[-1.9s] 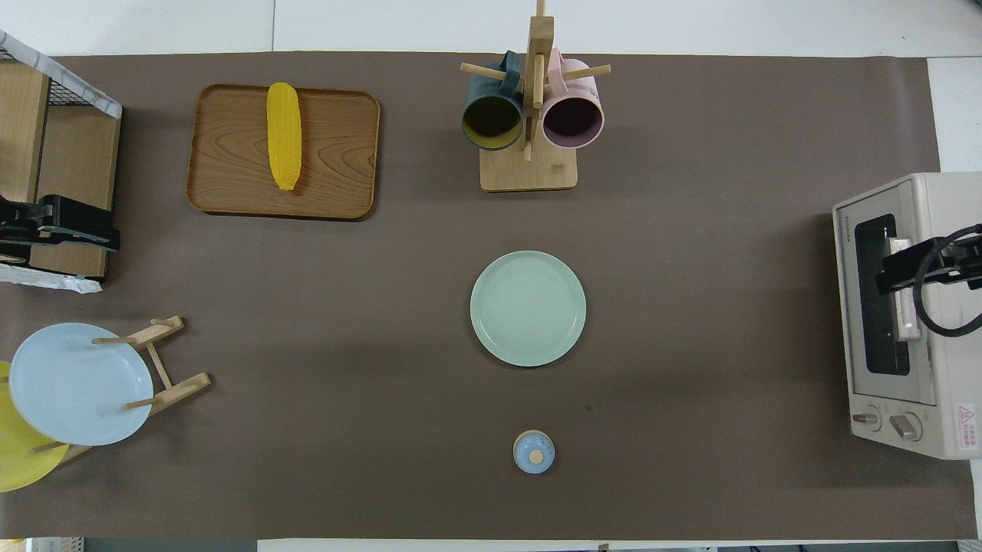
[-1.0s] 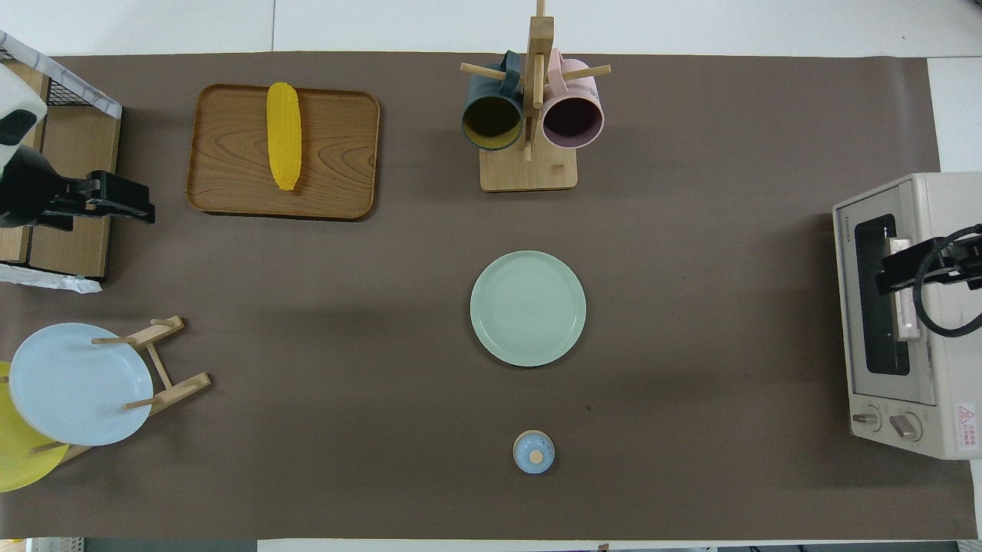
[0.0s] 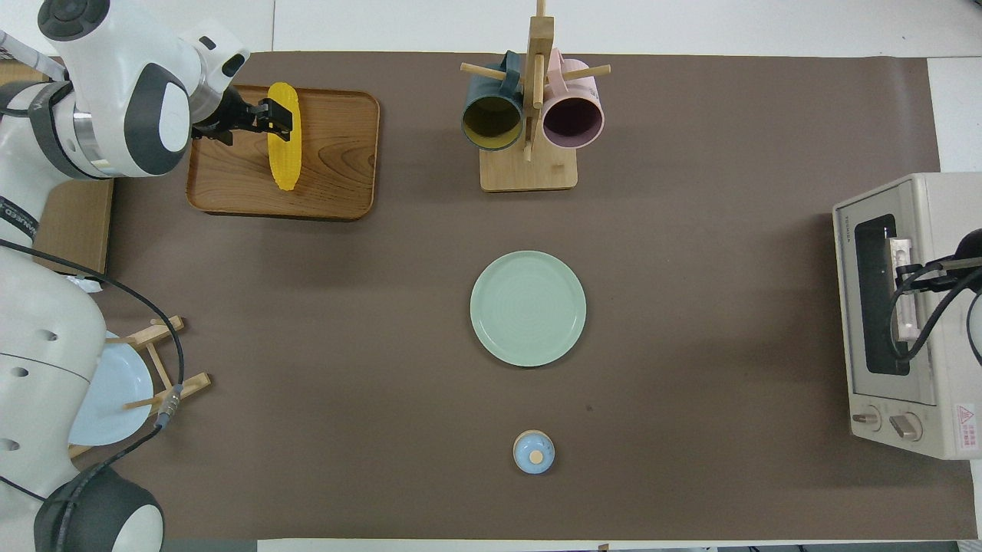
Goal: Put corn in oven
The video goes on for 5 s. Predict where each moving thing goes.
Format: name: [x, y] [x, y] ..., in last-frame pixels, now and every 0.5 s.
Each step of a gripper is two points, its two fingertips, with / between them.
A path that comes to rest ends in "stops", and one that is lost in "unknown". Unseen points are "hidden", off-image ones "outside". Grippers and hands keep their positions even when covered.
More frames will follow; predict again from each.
yellow corn cob: [284, 135] [283, 135] [282, 135] [296, 146] [373, 205] [502, 298] [524, 313] stops
toaster oven door with glass window: [881, 293] [881, 293] [881, 293] [877, 293] [857, 294] [824, 297] [808, 298] [800, 300] stops
robot's left gripper: [286, 134]/[233, 139] [298, 129]/[248, 134] [298, 125]/[268, 128] [297, 119]/[266, 124] [386, 191]/[350, 195] [523, 283]/[488, 285] [539, 298]/[506, 299] [545, 294]/[495, 295] [466, 234]/[405, 245] [299, 167]/[233, 184] [170, 204]/[95, 211]
robot's right gripper: [903, 286]/[902, 286] [907, 280]/[906, 281] [903, 279]/[902, 279] [897, 280]/[896, 280] [852, 281]/[852, 281] [778, 281]/[777, 281] [753, 284]/[753, 284] [739, 287]/[739, 287] [731, 288]/[730, 289] [690, 281]/[673, 284] [560, 310]/[525, 309]

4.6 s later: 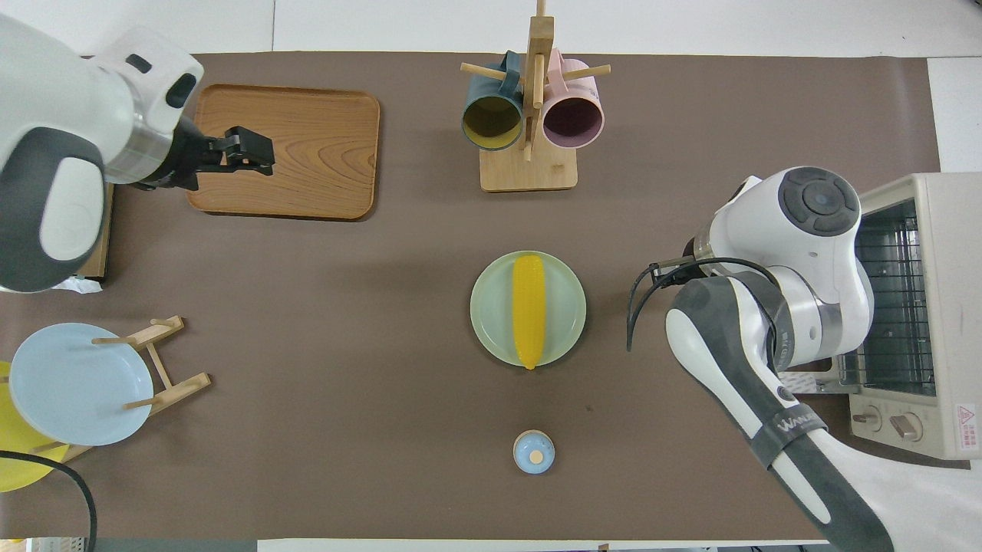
yellow corn cob: [528, 310] [528, 310] [528, 310] [528, 310] [528, 310] [567, 316] [661, 273] [776, 285] hidden hidden hidden
pale green plate: [528, 308] [528, 308] [528, 308] [528, 308] [530, 310] [564, 316] [664, 274] hidden hidden [893, 294] [897, 293]
robot's left gripper: [271, 167]/[203, 182] [165, 214]/[89, 221] [122, 238]/[41, 248] [130, 236]/[51, 243] [113, 241]/[30, 248] [114, 242]/[31, 248] [117, 243]/[35, 249] [122, 233]/[40, 239] [125, 232]/[44, 238] stops
robot's right gripper: [688, 279]/[663, 283] [540, 320]/[504, 319] [499, 323]/[467, 322] [488, 334]/[459, 335] [495, 338]/[477, 339] [514, 331]/[512, 331] [598, 291]/[597, 292] [717, 302]/[715, 302] [794, 308]/[792, 309] [842, 306]/[840, 307] [849, 308]/[845, 308]

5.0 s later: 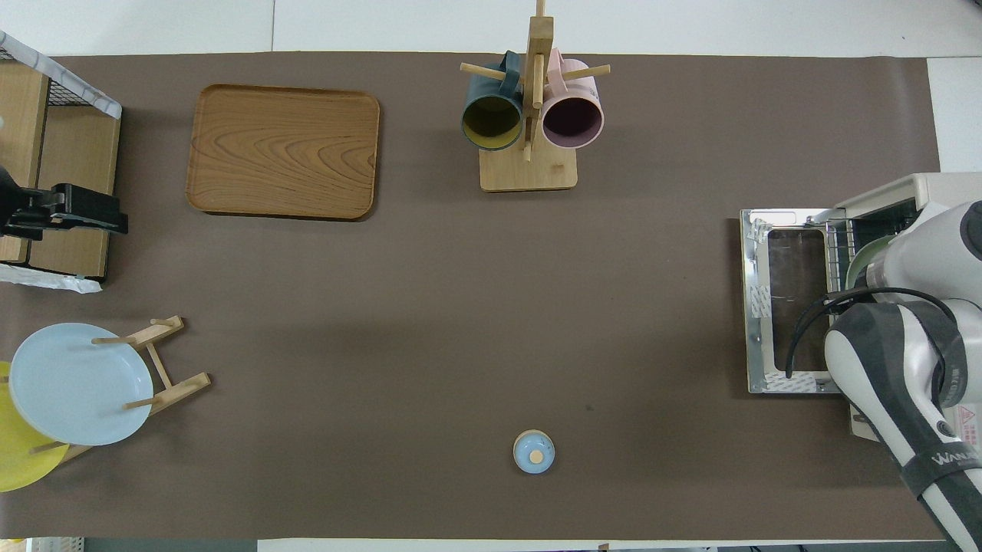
pale green plate: [898, 293] [896, 293] hidden [876, 297] [876, 297] [876, 297] [876, 297] [876, 297] hidden [925, 293] [925, 293]
toaster oven door with glass window: [796, 301] [796, 301] [796, 301] [796, 301] [796, 301] [796, 301] [796, 301] [807, 298] [847, 295] [881, 293] [881, 293]
robot's right gripper: [848, 307]/[846, 308] [852, 307]/[836, 309] [785, 298]/[784, 298] [760, 311]/[760, 311] [713, 342]/[712, 342] [723, 349]/[723, 349] [738, 352]/[738, 352] [745, 353]/[744, 353] [840, 326]/[840, 326] [913, 320]/[913, 321] [934, 306]/[933, 306]

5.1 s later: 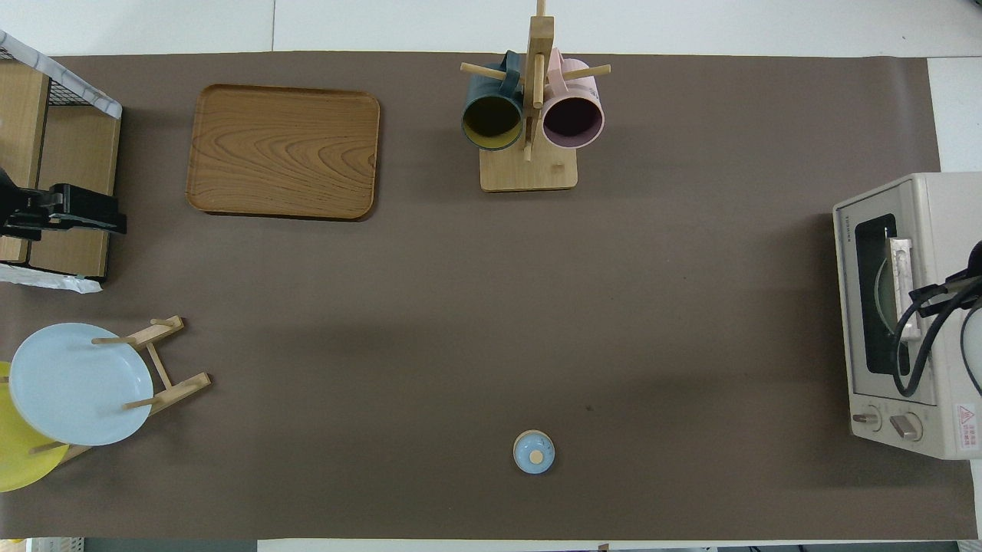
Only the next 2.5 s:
robot's right gripper: [932, 304]/[932, 304] [956, 288]/[901, 302] [964, 281]/[882, 298] [961, 268]/[875, 282] stops

